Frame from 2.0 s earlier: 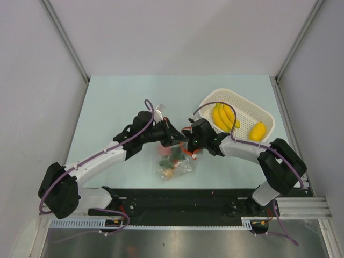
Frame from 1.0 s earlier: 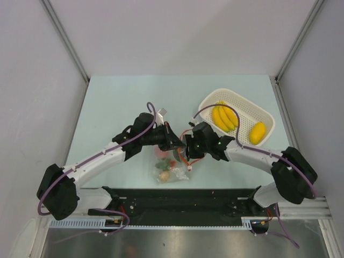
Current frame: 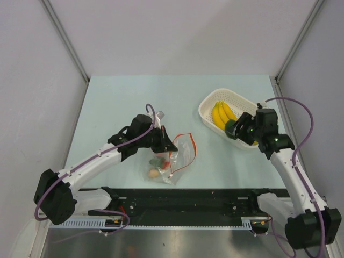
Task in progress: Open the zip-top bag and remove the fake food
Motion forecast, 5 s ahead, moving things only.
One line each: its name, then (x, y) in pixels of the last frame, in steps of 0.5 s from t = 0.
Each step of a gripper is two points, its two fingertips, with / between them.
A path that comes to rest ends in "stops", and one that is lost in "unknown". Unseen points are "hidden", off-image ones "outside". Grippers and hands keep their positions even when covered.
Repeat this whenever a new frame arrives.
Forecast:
clear zip-top bag with orange zipper: (170, 160) (170, 159) (171, 158) (171, 157) (176, 157) (181, 157) (184, 158) (182, 162) (180, 163) (179, 164) (177, 164)
dark green avocado: (232, 129) (246, 135) (244, 136) stops
red berry sprig with green leaves: (159, 162) (158, 162) (159, 162) (160, 161) (167, 161) (174, 160) (177, 162) (176, 165) (173, 165) (175, 164) (187, 156)
small beige garlic bulb: (154, 174) (153, 173) (154, 173) (156, 172) (162, 171) (168, 170) (172, 171) (173, 174) (172, 176) (171, 173) (169, 167)
pink-red peach: (161, 152) (160, 151) (160, 150) (160, 150) (168, 149) (175, 149) (177, 149) (173, 152) (169, 153) stops
robot's left gripper: (177, 149)/(177, 149) (177, 147)/(177, 147) (178, 146)/(178, 146) (179, 145)/(179, 145) (184, 145)/(184, 145) (190, 142)/(190, 142) (196, 145)/(196, 145) (198, 148)/(198, 148) (196, 151)/(196, 151) (193, 152)/(193, 152) (185, 152)/(185, 152)
robot's right gripper: (228, 130)/(237, 135) (243, 135)/(250, 142) (241, 134)/(253, 143) (227, 136)/(239, 140) (190, 147)/(196, 146) (184, 148)/(187, 148) (187, 156)/(189, 156) (181, 160)/(188, 161) (176, 161)/(181, 162) (182, 161)/(184, 161) (194, 155)/(196, 155)

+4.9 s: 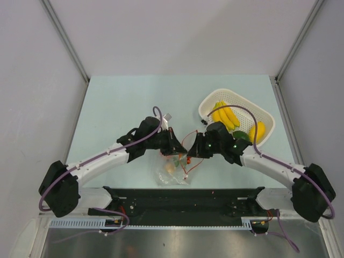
clear zip-top bag with orange zipper: (177, 164) (176, 163) (176, 162) (174, 161) (173, 161) (174, 160) (181, 157) (193, 159) (194, 160) (197, 163) (206, 162)
red berry sprig with green leaves: (182, 161) (199, 146) (218, 135) (235, 130) (245, 127) hidden hidden (243, 127) (243, 127) (243, 127) hidden
small beige garlic bulb: (170, 168) (168, 165) (167, 164) (165, 164) (164, 163) (166, 163) (172, 162) (187, 166) (187, 167) (188, 169) (196, 167)
pink-red peach: (167, 153) (168, 154) (167, 153) (166, 153) (165, 153) (166, 153) (172, 151) (186, 154) (188, 154) (191, 156) (200, 155)
robot's left gripper: (187, 152)/(187, 152) (184, 153)/(184, 153) (184, 153)/(184, 153) (182, 151)/(182, 151) (180, 152)/(180, 152) (183, 150)/(183, 150) (190, 145)/(190, 145) (201, 145)/(201, 145) (203, 146)/(203, 146) (208, 147)/(208, 147) (219, 143)/(219, 143)
robot's right gripper: (188, 155)/(191, 155) (207, 146)/(209, 146) (235, 120)/(238, 122) (252, 124)/(254, 126) (246, 120)/(258, 127) (226, 123)/(240, 127) (203, 144)/(208, 144) (201, 143)/(203, 143) (203, 140)/(205, 140) (203, 145)/(203, 145) (215, 148)/(216, 148)

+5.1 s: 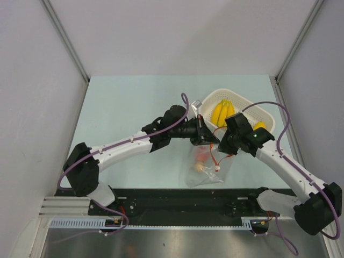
clear zip-top bag with orange zipper: (209, 161) (201, 167) (195, 169) (191, 170) (190, 170) (191, 169) (189, 168) (186, 172) (185, 171) (189, 171) (190, 173)
small beige garlic bulb: (199, 167) (196, 167) (189, 166) (185, 165) (185, 164) (185, 163) (181, 167) (178, 174) (183, 174) (186, 175) (186, 175)
pink-red peach: (202, 155) (195, 156) (190, 155) (187, 154) (187, 154) (187, 152) (181, 155) (176, 161) (176, 162) (179, 163) (179, 164)
robot's left gripper: (220, 142)/(220, 142) (206, 155)/(206, 155) (204, 156)/(204, 156) (205, 157)/(205, 157) (205, 155)/(205, 155) (208, 155)/(208, 155) (210, 157)/(210, 157) (207, 163)/(207, 163) (208, 156)/(212, 158) (178, 162)/(180, 163) (174, 180)/(174, 180)
robot's right gripper: (217, 149)/(218, 149) (206, 155)/(206, 156) (197, 162)/(199, 162) (194, 164)/(198, 166) (201, 158)/(202, 159) (198, 158)/(199, 160) (198, 156)/(198, 158) (192, 158)/(193, 160) (189, 160)/(190, 161) (191, 159)/(193, 161) (186, 168)/(194, 172)

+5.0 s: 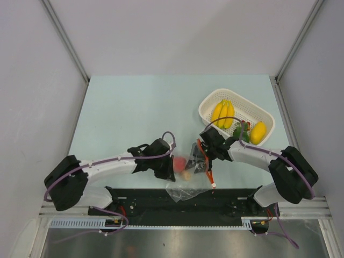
clear zip-top bag with orange zipper: (190, 173) (190, 172) (190, 171) (197, 162) (198, 164) (195, 169) stops
small beige garlic bulb: (186, 175) (187, 175) (188, 174) (199, 163) (188, 166) (184, 172) (185, 172) (190, 168) (210, 161) (234, 136) (243, 122)
pink-red peach: (179, 164) (179, 163) (180, 161) (186, 152) (182, 155) (177, 159) (178, 159) (179, 159) stops
robot's left gripper: (174, 180)/(174, 180) (178, 179)/(178, 179) (178, 177)/(178, 177) (173, 173)/(173, 173) (172, 169)/(178, 169) (178, 171)/(180, 170) (179, 175)/(179, 175) (177, 177)/(178, 177) (177, 176)/(178, 176) (174, 171)/(176, 171) (173, 160)/(182, 162)
robot's right gripper: (186, 168)/(194, 172) (182, 174)/(192, 177) (184, 173)/(189, 175) (194, 162)/(199, 164) (191, 164)/(201, 169) (187, 166)/(194, 170) (181, 170)/(188, 174) (185, 168)/(189, 170) (203, 161)/(207, 163) (230, 135)/(233, 139) (240, 118)/(248, 126)

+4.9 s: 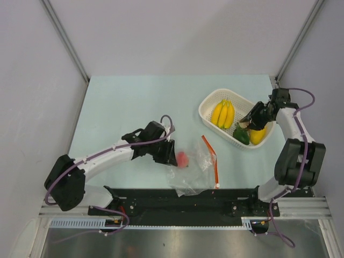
clear zip-top bag with orange zipper: (192, 168) (192, 168) (192, 168) (192, 169) (189, 168) (182, 164) (181, 164) (181, 163) (180, 164) stops
small beige garlic bulb: (243, 124) (242, 118) (241, 114) stops
pink-red peach: (181, 160) (181, 160) (181, 160) (181, 160) (180, 159) (177, 154) (178, 153) (177, 154) (173, 155) (170, 156) (169, 157)
robot's left gripper: (172, 164)/(177, 165) (191, 129)/(206, 131) (201, 139)/(219, 141) (199, 142)/(215, 144) (202, 150)/(202, 150) (204, 147)/(204, 147) (200, 147)/(200, 147) (203, 147)/(203, 147) (200, 146)/(200, 146) (189, 142)/(195, 143) (162, 151)/(163, 151)
robot's right gripper: (241, 122)/(246, 126) (242, 122)/(255, 132) (240, 131)/(256, 141) (232, 141)/(249, 150) (208, 154)/(217, 160) (195, 157)/(199, 160) (201, 161)/(206, 164) (193, 157)/(195, 158) (186, 155)/(189, 157) (181, 157)/(185, 160) (179, 157)/(183, 160)

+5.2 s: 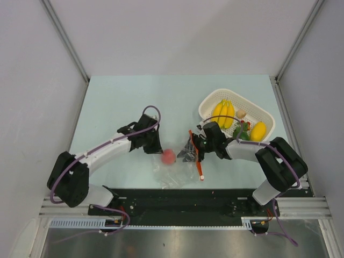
clear zip-top bag with orange zipper: (177, 162) (177, 162) (179, 159) (180, 159) (183, 161) (182, 163) (182, 163) (181, 162) (184, 153) (183, 155) (183, 160)
pink-red peach: (168, 157) (173, 154) (175, 153) (178, 153) (191, 155) (191, 155) (189, 154) (190, 154) (192, 148) (195, 151) (193, 148)
robot's left gripper: (161, 152)/(162, 152) (164, 153)/(164, 153) (166, 155)/(166, 155) (165, 158)/(165, 158) (162, 150)/(163, 150) (170, 137)/(183, 138) (181, 141)/(195, 143) (189, 140)/(192, 141) (194, 136)/(194, 136) (189, 138)/(189, 138) (181, 145)/(181, 145)
robot's right gripper: (178, 156)/(183, 160) (175, 156)/(182, 162) (170, 150)/(179, 157) (171, 150)/(181, 156) (186, 153)/(198, 158) (185, 153)/(197, 157) (183, 152)/(195, 156) (183, 154)/(196, 157) (186, 148)/(199, 151) (190, 149)/(202, 151) (187, 148)/(199, 151)

